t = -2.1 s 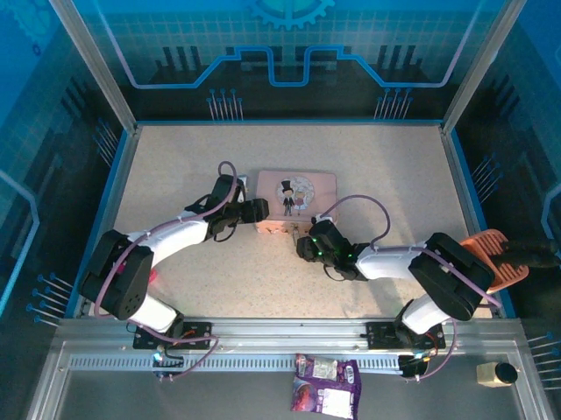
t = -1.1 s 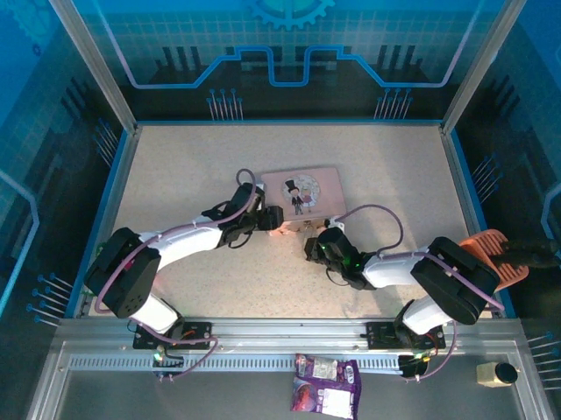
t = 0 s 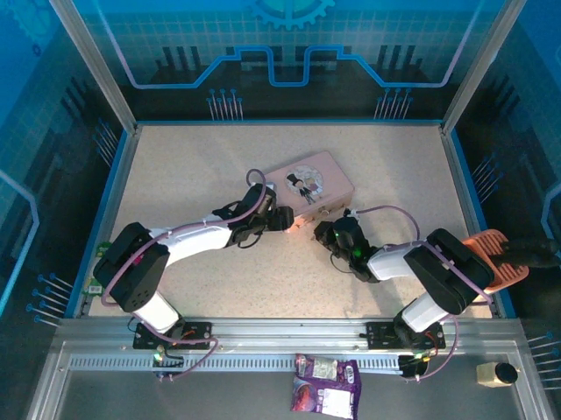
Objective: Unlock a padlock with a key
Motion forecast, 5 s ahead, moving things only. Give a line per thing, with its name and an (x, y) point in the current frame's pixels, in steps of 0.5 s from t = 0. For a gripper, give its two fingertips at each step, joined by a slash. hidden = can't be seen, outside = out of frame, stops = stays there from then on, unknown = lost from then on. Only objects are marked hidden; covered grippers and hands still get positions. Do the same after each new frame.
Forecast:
small brass padlock with key: (320, 222) (322, 219) (324, 215) (327, 211) (331, 207) (333, 212) (332, 227) (325, 258) (322, 267) (322, 269) (323, 272)
robot's left gripper: (270, 213)/(288, 212) (277, 210)/(295, 209) (278, 209)/(296, 209) (278, 209)/(296, 208) (278, 210)/(296, 208) (278, 211)/(296, 209) (248, 221)/(268, 223) (237, 225)/(257, 229) stops
robot's right gripper: (320, 226)/(322, 228) (321, 223)/(323, 224) (322, 218)/(323, 220) (327, 213)/(328, 215) (332, 209)/(333, 211) (335, 212)/(336, 214) (332, 231)/(334, 232) (325, 265)/(327, 265) (324, 274)/(327, 273) (325, 275)/(330, 275) (326, 275)/(334, 273)

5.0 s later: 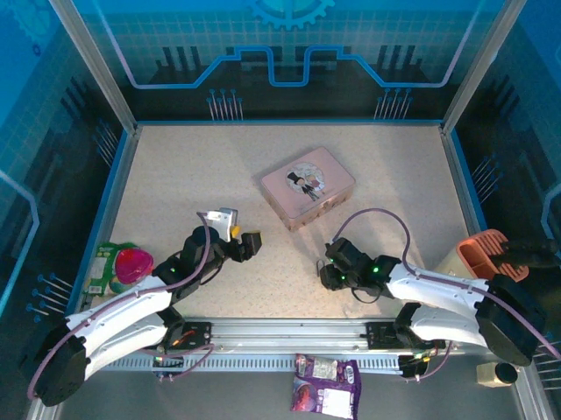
robot's left gripper: (237, 224)/(257, 229) (224, 207)/(252, 213) (193, 195)/(227, 196) (183, 196)/(215, 198) (177, 196)/(208, 195) (175, 193)/(205, 191) stops
robot's right gripper: (326, 275)/(334, 273) (324, 234)/(344, 227) (349, 215)/(379, 206) (369, 212)/(400, 209) (365, 207)/(396, 203) (369, 202)/(401, 200) (367, 199)/(398, 198) stops

